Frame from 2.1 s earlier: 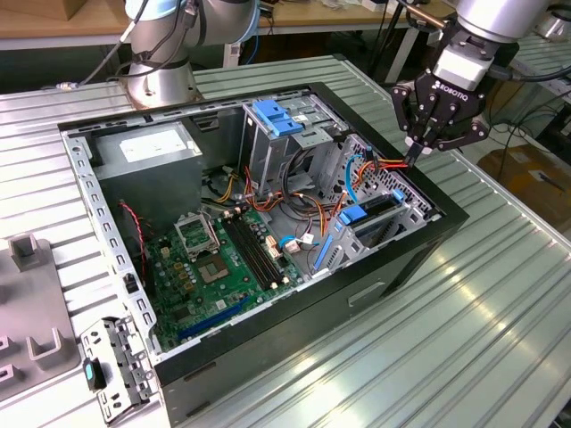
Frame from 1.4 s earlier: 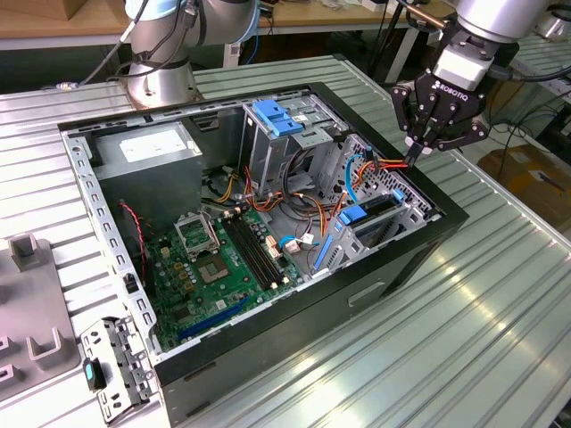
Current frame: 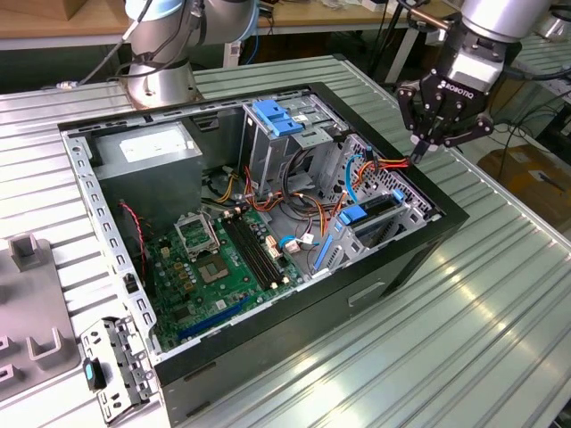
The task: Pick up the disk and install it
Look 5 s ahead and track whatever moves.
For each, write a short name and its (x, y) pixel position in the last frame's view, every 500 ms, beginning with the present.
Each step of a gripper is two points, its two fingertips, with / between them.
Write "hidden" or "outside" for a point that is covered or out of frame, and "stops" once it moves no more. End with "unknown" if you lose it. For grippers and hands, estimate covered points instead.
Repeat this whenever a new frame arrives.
gripper: (416, 155)/(416, 156) (417, 153)/(418, 154) (415, 153)/(420, 155) (411, 154)/(422, 158) (405, 157)/(420, 162) (409, 160)/(414, 161) (410, 158)/(414, 159) (411, 157)/(415, 158) (407, 158)/(411, 159) stops

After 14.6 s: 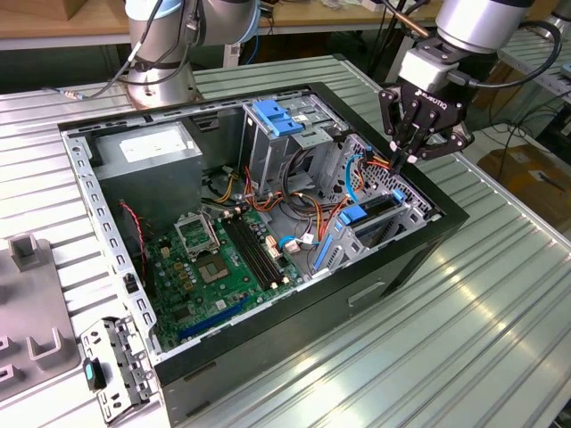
black power connector with coloured wires: (394, 168) (394, 168) (393, 168) (392, 168) (392, 168) (387, 170) (385, 170) (385, 170) (384, 173) (382, 180) (382, 182)
gripper: (396, 164)/(400, 167) (396, 164)/(400, 167) (396, 164)/(400, 167) (396, 164)/(400, 167) (395, 165)/(399, 168) (390, 167)/(393, 170) (389, 168)/(392, 171) (389, 168)/(392, 171) (389, 168)/(392, 171) (389, 173)/(393, 177) (387, 179)/(390, 183)

